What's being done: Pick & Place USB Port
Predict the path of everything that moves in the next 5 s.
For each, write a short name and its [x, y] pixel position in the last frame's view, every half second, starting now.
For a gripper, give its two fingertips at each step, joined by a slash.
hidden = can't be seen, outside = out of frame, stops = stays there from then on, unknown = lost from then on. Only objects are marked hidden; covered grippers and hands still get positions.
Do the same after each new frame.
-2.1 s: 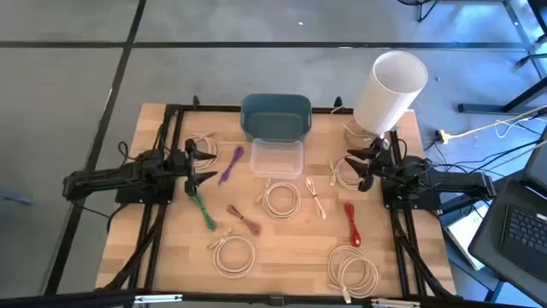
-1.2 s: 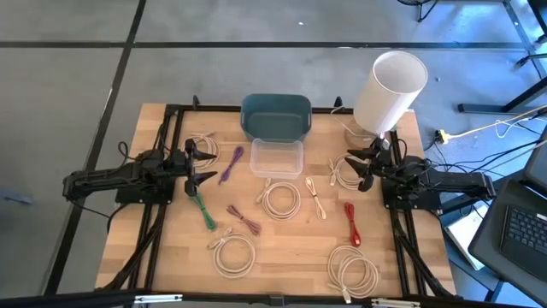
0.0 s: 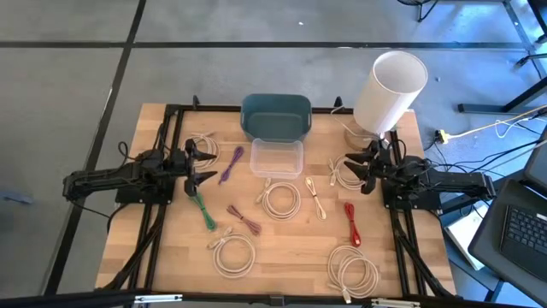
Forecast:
robot's left gripper: [217, 158]/[217, 172] [206, 139]/[208, 154] [205, 137]/[208, 150] [213, 146]/[215, 158] [221, 153]/[224, 166] stops
robot's right gripper: [344, 162]/[345, 155] [344, 164]/[345, 157] [344, 167]/[345, 159] [345, 169]/[345, 161] [339, 173]/[340, 166] [339, 178]/[339, 170] [332, 177]/[334, 170] [339, 171]/[343, 165] [334, 172]/[338, 165] stops

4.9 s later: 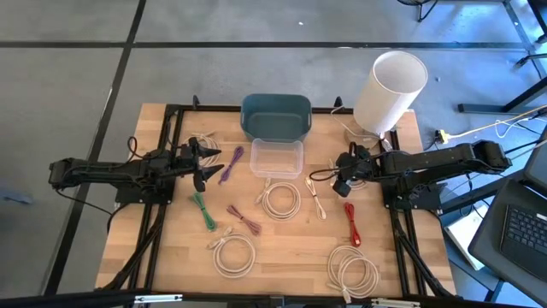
robot's right gripper: [334, 172]/[338, 166] [333, 171]/[337, 165] [333, 171]/[337, 165] [333, 171]/[337, 165] [337, 177]/[341, 171] [344, 179]/[348, 174] [342, 182]/[346, 177] [340, 183]/[344, 178] [337, 185]/[341, 179] [338, 185]/[339, 183] [333, 186]/[334, 185]

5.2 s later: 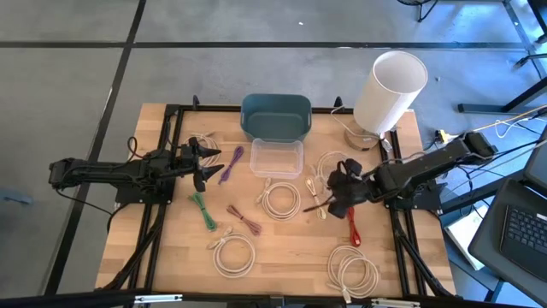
coiled white USB cable: [333, 170] [305, 148] [274, 121] [273, 108] [278, 98] [279, 106] [275, 114] [275, 117] [276, 119] [277, 122] [280, 130]
robot's left gripper: [222, 152]/[225, 165] [222, 152]/[225, 165] [222, 152]/[225, 166] [222, 152]/[225, 166] [222, 152]/[225, 165] [220, 147]/[224, 160] [214, 136]/[220, 148] stops
robot's right gripper: [327, 187]/[327, 186] [296, 163]/[297, 161] [271, 141]/[272, 139] [270, 123]/[270, 121] [275, 113]/[275, 112] [276, 121]/[277, 119] [273, 127]/[274, 126] [273, 130]/[273, 129] [272, 132]/[273, 131] [271, 134]/[272, 130] [267, 127]/[269, 122]

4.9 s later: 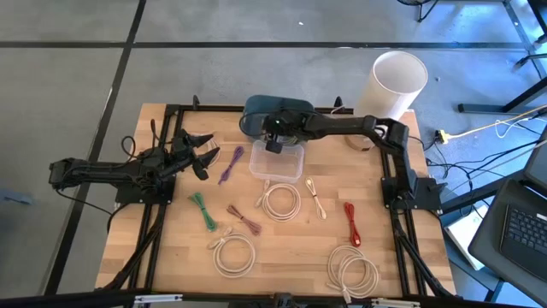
robot's left gripper: [214, 136]/[220, 148] [215, 138]/[221, 150] [215, 138]/[221, 149] [214, 137]/[220, 148] [214, 137]/[220, 148] [214, 137]/[220, 148] [214, 137]/[220, 148] [223, 155]/[223, 169] [212, 147]/[219, 159] [209, 152]/[217, 162] [200, 158]/[208, 167]
robot's right gripper: [267, 129]/[269, 124] [279, 162]/[279, 156] [284, 195]/[284, 194] [285, 184]/[285, 184] [288, 186]/[288, 186] [287, 181]/[287, 181] [288, 178]/[288, 178] [317, 177]/[317, 177] [339, 169]/[339, 168] stops

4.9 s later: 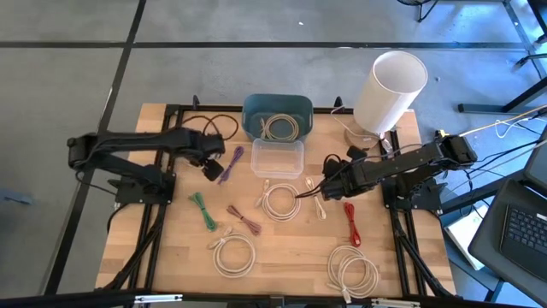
coiled white USB cable: [201, 151] [200, 150] [200, 148] [196, 144] [237, 115] [264, 108] [277, 108] [278, 112] [278, 115] stops
robot's left gripper: [202, 158]/[210, 167] [196, 152]/[204, 162] [203, 159]/[208, 166] [189, 163]/[189, 163] [238, 131]/[238, 132] [263, 116]/[263, 117] [273, 122]/[273, 123] [277, 123]/[277, 123] [274, 127]/[274, 127] [275, 123]/[277, 131] [270, 122]/[271, 134]

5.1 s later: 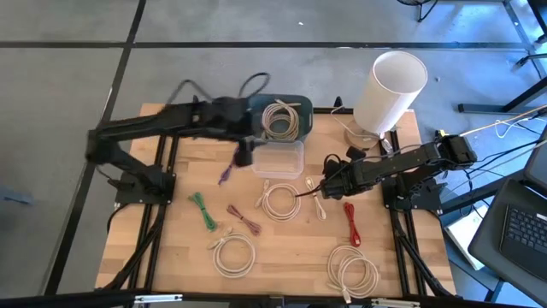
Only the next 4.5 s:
coiled white USB cable: [279, 202] [279, 202] [279, 202] [279, 202] [279, 202] [279, 202] [282, 199] [286, 196] [288, 148] [283, 114]
robot's left gripper: [264, 131]/[264, 144] [236, 192]/[234, 204] [240, 209]/[239, 220] [248, 204]/[248, 215] [253, 196]/[253, 207] [251, 195]/[250, 206] stops
robot's right gripper: [338, 167]/[339, 166] [338, 170]/[339, 169] [333, 175]/[334, 174] [301, 221]/[300, 219] [285, 228]/[283, 218] [278, 226]/[276, 213] [277, 219]/[277, 211] [282, 227]/[282, 226] [283, 166]/[283, 165] [272, 124]/[273, 123]

